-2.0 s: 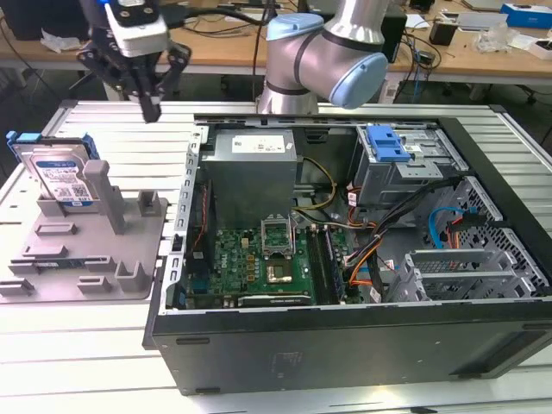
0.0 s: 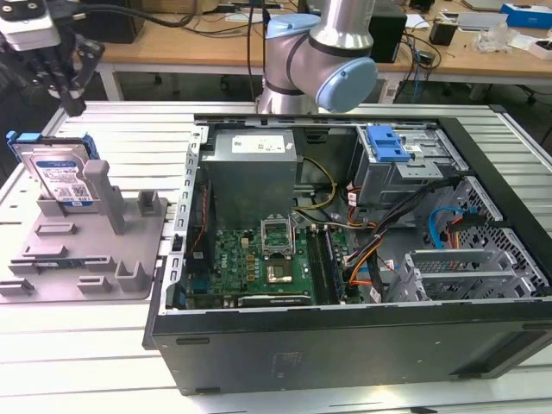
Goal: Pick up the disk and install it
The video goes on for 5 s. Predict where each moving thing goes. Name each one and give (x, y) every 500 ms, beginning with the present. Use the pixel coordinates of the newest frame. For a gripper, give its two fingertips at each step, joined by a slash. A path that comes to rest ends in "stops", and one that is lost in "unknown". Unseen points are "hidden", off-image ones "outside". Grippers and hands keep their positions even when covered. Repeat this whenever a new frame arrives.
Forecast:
gripper: (73, 115)/(73, 115) (62, 114)/(61, 114) (62, 114)/(61, 114) (61, 114)/(61, 114) (61, 114)/(61, 114) (61, 114)/(60, 114) (60, 113)/(59, 114) (59, 114)/(58, 114) (58, 114)/(58, 114) (60, 113)/(54, 115) (66, 110)/(46, 117)

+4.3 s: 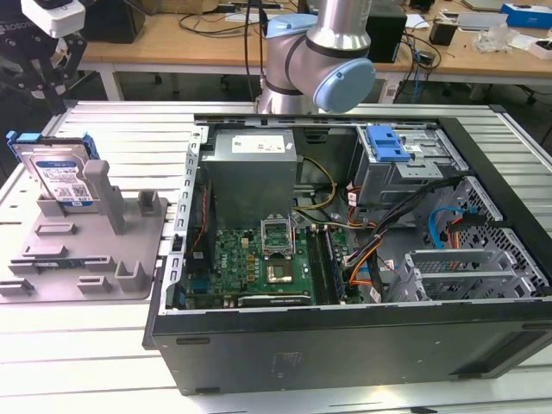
gripper: (58, 114)/(57, 114) (66, 111)/(47, 117) (69, 108)/(41, 119) (68, 108)/(42, 120) (66, 107)/(42, 120) (64, 107)/(43, 121) (62, 107)/(43, 122) stops

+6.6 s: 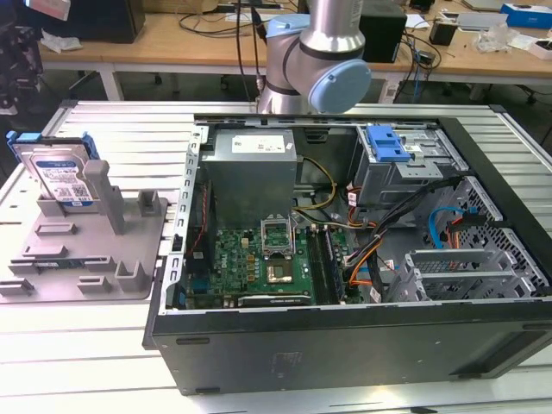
gripper: (37, 115)/(24, 130) (35, 116)/(22, 132) (33, 118)/(22, 134) (30, 123)/(20, 138) (31, 125)/(21, 141) (32, 127)/(23, 143) (33, 129)/(24, 145) (34, 131)/(25, 147) (36, 135)/(27, 151) (38, 138)/(28, 154) (38, 140)/(29, 156)

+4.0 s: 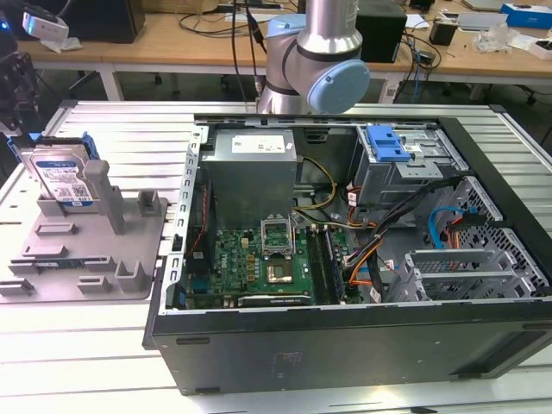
gripper: (36, 135)/(27, 151) (38, 138)/(28, 154) (38, 140)/(29, 156) (39, 141)/(30, 157) (39, 142)/(30, 158) (40, 144)/(31, 160) (40, 145)/(31, 161) stops

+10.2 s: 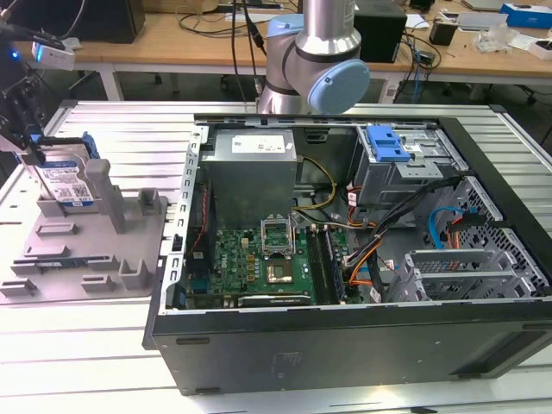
hard disk in blue caddy: (62, 173) (62, 172) (61, 169) (59, 164) (53, 152) (46, 138) (38, 121) (29, 101) (21, 80) (12, 59) (9, 52)
gripper: (42, 155)/(36, 167) (42, 155)/(36, 166) (40, 152)/(34, 164) (37, 145)/(30, 157) (29, 132)/(22, 143) (21, 117)/(13, 128) (9, 96)/(1, 107) outside outside outside outside

